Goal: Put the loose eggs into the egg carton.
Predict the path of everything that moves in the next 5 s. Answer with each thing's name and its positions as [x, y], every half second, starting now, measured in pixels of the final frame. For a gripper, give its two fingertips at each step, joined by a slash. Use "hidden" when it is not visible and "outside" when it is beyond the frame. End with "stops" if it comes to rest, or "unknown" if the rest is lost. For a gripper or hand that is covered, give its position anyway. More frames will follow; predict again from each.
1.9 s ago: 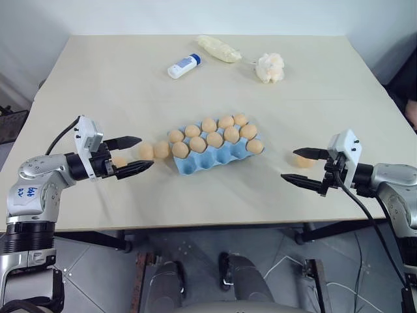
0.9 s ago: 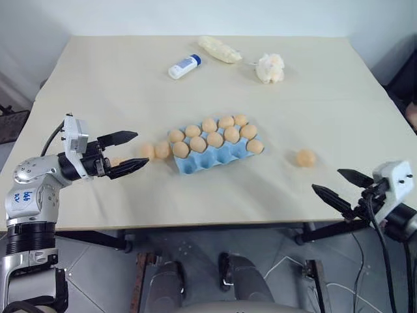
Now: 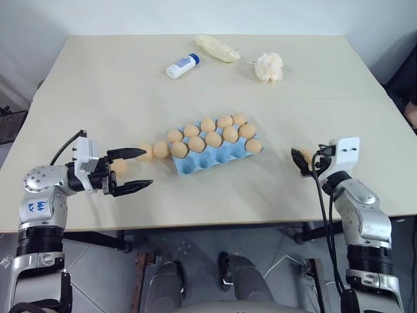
brown egg: [303, 157] [303, 157] [295, 144] [240, 138] [238, 144] [235, 150] [235, 150] [236, 150] [239, 151] [239, 151] [242, 151]
brown egg: [117, 168] [117, 168] [117, 168] [119, 168] [115, 169] [112, 170] [112, 170] [115, 169] [118, 168] [118, 165] [165, 124]
left gripper: [147, 152]/[154, 181] [156, 151]/[162, 181] [156, 148]/[162, 177] [162, 144]/[169, 174] [143, 147]/[158, 174] [124, 151]/[147, 175] [83, 155]/[116, 164] [80, 164]/[113, 170] [100, 157]/[129, 162] [116, 154]/[131, 156] [166, 112]/[178, 118]
right gripper: [319, 145]/[291, 149] [311, 148]/[286, 152] [295, 135]/[281, 140] [240, 129]/[228, 136] [240, 128]/[225, 142] [239, 127]/[222, 147] [264, 144]/[259, 173] [273, 147]/[270, 176] [276, 151]/[274, 180] [279, 152]/[276, 182] [282, 149]/[279, 179]

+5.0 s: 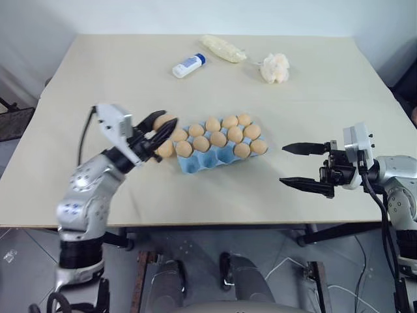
brown egg: [165, 124] [225, 138] [226, 151] stops
brown egg: [149, 151] hidden [150, 150] [150, 150] [150, 150] [152, 149] [150, 149] [150, 148] [150, 147] [141, 143] [127, 135]
left gripper: [166, 112]/[178, 118] [231, 127]/[238, 137] [232, 127]/[244, 148] [198, 110]/[215, 134] [140, 137]/[165, 152] [103, 158]/[131, 168] [122, 133]/[149, 143] [132, 137]/[157, 145] [136, 140]/[159, 148] [132, 137]/[152, 144] [121, 132]/[138, 135]
right gripper: [282, 149]/[279, 179] [285, 153]/[278, 184] [289, 157]/[279, 187] [289, 154]/[279, 185] [287, 149]/[280, 180] [283, 150]/[278, 181] [284, 151]/[278, 181] [285, 154]/[278, 183] stops

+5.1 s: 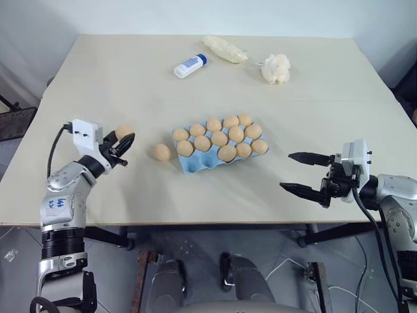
brown egg: [124, 133] [130, 119] [190, 125] [200, 143] [208, 158] stops
brown egg: [162, 153] [165, 152] [167, 151] hidden hidden [161, 151] [162, 150] [161, 151] [160, 149] [167, 148] [175, 148]
left gripper: [119, 130]/[135, 133] [127, 115]/[141, 123] [189, 119]/[198, 132] [201, 128]/[208, 150] [208, 132]/[214, 157] [153, 107]/[171, 132] [117, 139]/[142, 155] [145, 127]/[166, 143] [156, 138]/[173, 152] [165, 139]/[178, 155] [174, 140]/[184, 157]

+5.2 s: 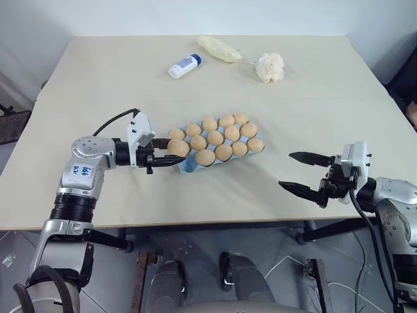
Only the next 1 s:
brown egg: [178, 148] [182, 153] [186, 160]
left gripper: [177, 141]/[186, 158] [170, 143]/[180, 164] [160, 146]/[169, 169]

